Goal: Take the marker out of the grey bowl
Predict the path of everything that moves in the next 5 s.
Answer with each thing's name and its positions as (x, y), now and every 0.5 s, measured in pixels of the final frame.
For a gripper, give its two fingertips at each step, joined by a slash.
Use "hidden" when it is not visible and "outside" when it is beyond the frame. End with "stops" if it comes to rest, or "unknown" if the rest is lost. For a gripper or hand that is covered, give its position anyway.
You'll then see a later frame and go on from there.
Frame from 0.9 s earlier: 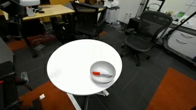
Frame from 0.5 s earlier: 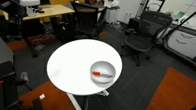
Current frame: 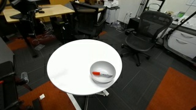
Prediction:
gripper: (34, 37)/(34, 26) (63, 36)/(64, 25) (81, 47)/(84, 36) (93, 57)/(96, 46) (101, 65)/(104, 54) (102, 72)/(105, 61) (102, 76)/(105, 66) (102, 78)/(105, 67) (102, 79)/(105, 69) (105, 78)/(106, 73) (106, 76)/(107, 74)

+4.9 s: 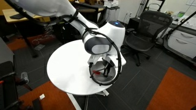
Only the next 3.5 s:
marker with red cap: (103, 74) (104, 64) (92, 50) (80, 46) (71, 45) (70, 49) (72, 53) (74, 57)
gripper: (106, 77)/(106, 75) (108, 68)/(108, 66) (98, 52)/(98, 51) (82, 46)/(81, 44) (75, 46)/(74, 45) (75, 49)/(74, 48) (76, 52)/(75, 51) (80, 52)/(76, 48)

